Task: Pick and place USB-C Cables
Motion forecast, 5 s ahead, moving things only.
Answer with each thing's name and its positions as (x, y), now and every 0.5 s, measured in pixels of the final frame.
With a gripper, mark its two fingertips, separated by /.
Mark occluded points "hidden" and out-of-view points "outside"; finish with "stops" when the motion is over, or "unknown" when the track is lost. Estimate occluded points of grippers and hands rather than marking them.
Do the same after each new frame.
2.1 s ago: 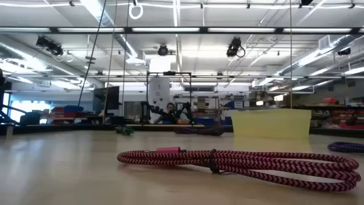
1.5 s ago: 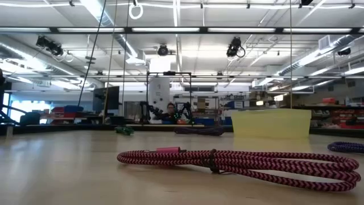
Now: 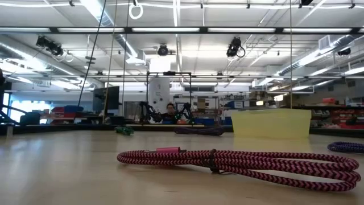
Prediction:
robot's left gripper: outside outside outside outside outside outside outside (132, 17)/(131, 14) (139, 34)/(138, 32) (141, 35)/(142, 34) (141, 35)/(142, 35)
robot's right gripper: outside outside outside outside outside outside outside outside (201, 35)/(201, 38) (195, 69)/(197, 70) (195, 86)/(199, 86)

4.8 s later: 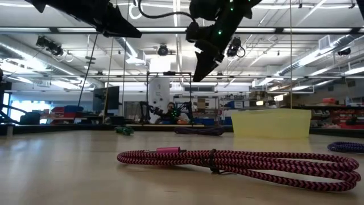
dark purple coiled cable: (200, 131) (200, 131) (200, 131) (200, 131) (200, 131) (200, 131) (200, 131) (200, 131) (212, 119) (232, 99) (252, 86)
robot's left gripper: (141, 36)/(142, 35) (141, 35)/(142, 35) (141, 37)/(141, 36) (141, 37)/(141, 36) (141, 36)/(142, 35) (143, 26)/(143, 25) stops
robot's right gripper: (194, 81)/(197, 81) (196, 92)/(200, 91) (196, 100)/(200, 99) (196, 100)/(200, 99) (197, 102)/(201, 101) (200, 114)/(204, 113) (208, 127)/(211, 125) (206, 131)/(209, 129) (205, 128)/(205, 128) (206, 98)/(206, 98) (264, 76)/(264, 76)

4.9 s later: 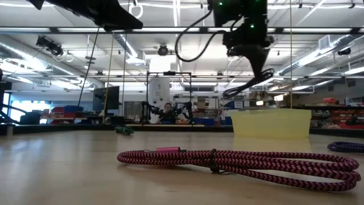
dark purple coiled cable: (249, 84) (266, 96) (273, 117) (269, 126) (267, 132) stops
blue-violet braided cable: (351, 147) (351, 147) (351, 147) (351, 147) (351, 147) (351, 147) (351, 147) (348, 147) (333, 141) (306, 126) (279, 112)
robot's left gripper: (142, 26)/(142, 24) (139, 18)/(138, 16) (135, 18)/(134, 16) (135, 18)/(134, 16) (134, 20)/(134, 18) (134, 20)/(134, 18) (133, 19)/(132, 16) stops
robot's right gripper: (258, 76)/(258, 76) (275, 88)/(275, 88) (278, 97)/(280, 95) (280, 99)/(285, 93) (338, 91)/(341, 90) (349, 75)/(350, 88) outside outside outside (289, 80)/(289, 80) (270, 97)/(270, 97)

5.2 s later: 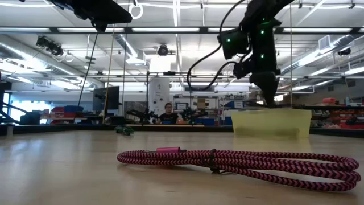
blue-violet braided cable: (268, 106) (267, 130) stops
green coiled cable: (124, 130) (124, 130) (124, 130) (124, 130) (124, 130) (126, 129) (128, 128) (141, 115) (170, 60) (199, 25) (214, 18)
robot's left gripper: (131, 19)/(130, 17) (125, 43)/(125, 42) (121, 82)/(121, 82) (118, 98)/(118, 99) (118, 109)/(109, 114) (129, 115)/(116, 121) (130, 130)/(119, 134) (141, 116)/(140, 116) (170, 60)/(170, 60) (201, 20)/(202, 20) (216, 8)/(217, 6)
robot's right gripper: (270, 105)/(270, 105) (252, 96)/(255, 93) (237, 68)/(235, 74) (267, 54)/(252, 65) (294, 37)/(269, 51) (296, 38)/(271, 51) (292, 39)/(269, 50) (289, 40)/(267, 52) (285, 70)/(276, 69) (268, 49)/(265, 49) outside

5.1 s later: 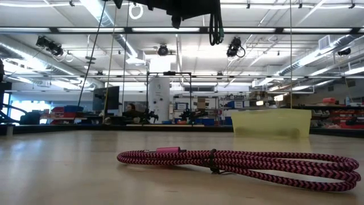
green coiled cable: (216, 17) (217, 16) (224, 19) (248, 40) (266, 77) (271, 101) (272, 124) (271, 128) stops
robot's left gripper: (217, 8)/(217, 7) (219, 7)/(220, 5) outside (192, 40)/(196, 40) (190, 22)/(193, 19) (183, 4)/outside (179, 6)/outside (157, 41)/(156, 40) (118, 66)/(116, 62) (80, 68)/(70, 62) (102, 61)/(97, 57)
robot's right gripper: outside outside outside (244, 26)/(244, 26) (254, 71)/(254, 71) (256, 84)/(257, 84) (256, 103)/(258, 102) (254, 75)/(256, 78) (261, 49)/(257, 55) (298, 65)/(277, 77) (338, 5)/(291, 42)

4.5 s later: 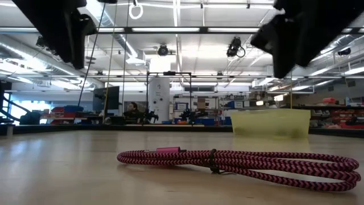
pink and black braided cable: (239, 166) (239, 166) (239, 166) (233, 165) (224, 162) (221, 154) (243, 126) (266, 97) (277, 101) (275, 119) (274, 126)
robot's left gripper: (80, 68)/(70, 62) (102, 61)/(97, 57) (112, 46)/(104, 38) (114, 45)/(104, 38) (113, 44)/(103, 37) (113, 44)/(103, 37) (113, 43)/(102, 36) (85, 33)/(63, 24) (30, 29)/outside (13, 50)/outside outside
robot's right gripper: (298, 65)/(277, 77) (338, 5)/(291, 42) outside/(312, 140) (281, 129)/(259, 136) (279, 182)/(260, 177) (269, 159)/(268, 159) (261, 73)/(261, 72) (284, 67)/(284, 67) (289, 97)/(290, 97) (283, 107)/(285, 105) (273, 90)/(278, 88)

